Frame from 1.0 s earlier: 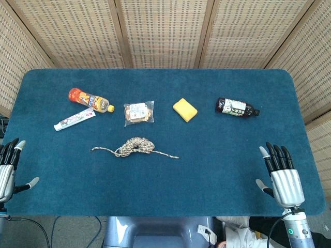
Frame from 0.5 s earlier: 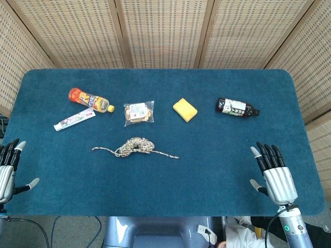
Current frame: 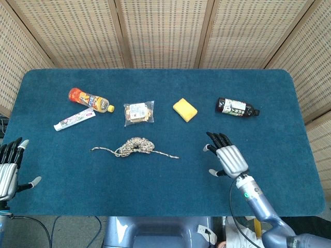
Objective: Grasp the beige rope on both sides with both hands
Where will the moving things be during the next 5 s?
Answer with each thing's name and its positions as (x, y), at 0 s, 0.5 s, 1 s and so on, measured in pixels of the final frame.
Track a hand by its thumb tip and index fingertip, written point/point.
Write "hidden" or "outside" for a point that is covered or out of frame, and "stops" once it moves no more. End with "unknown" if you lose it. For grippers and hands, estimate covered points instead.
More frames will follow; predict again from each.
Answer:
left robot hand: (40, 177)/(28, 140) (42, 176)/(30, 138) (42, 175)/(30, 138) (43, 175)/(31, 138) (43, 175)/(32, 138) (47, 174)/(37, 137) (67, 163)/(67, 133) (85, 154)/(89, 136) (100, 150)/(103, 143) (102, 151)/(104, 147) (103, 150)/(103, 148)
right robot hand: (210, 171)/(204, 150) (174, 162)/(171, 150) (170, 159)/(168, 151) (170, 158)/(169, 154) (171, 158)/(170, 154) (172, 158)/(171, 154) (173, 158)/(172, 155) stops

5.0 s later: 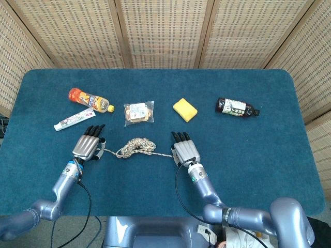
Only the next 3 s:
beige coiled rope: (138, 147) (138, 147) (139, 147) (139, 147) (137, 145) (141, 137) (145, 135)
left robot hand: (103, 150)/(103, 148) (104, 150)/(104, 148) (104, 150)/(104, 147) (104, 150)/(104, 148) (92, 140)/(92, 138) (73, 128)/(72, 125) (66, 126)/(65, 123)
right robot hand: (174, 158)/(174, 154) (175, 157)/(174, 154) (175, 157)/(175, 154) (176, 157)/(175, 154) (182, 151)/(181, 148) (202, 143)/(202, 140) (218, 141)/(217, 138)

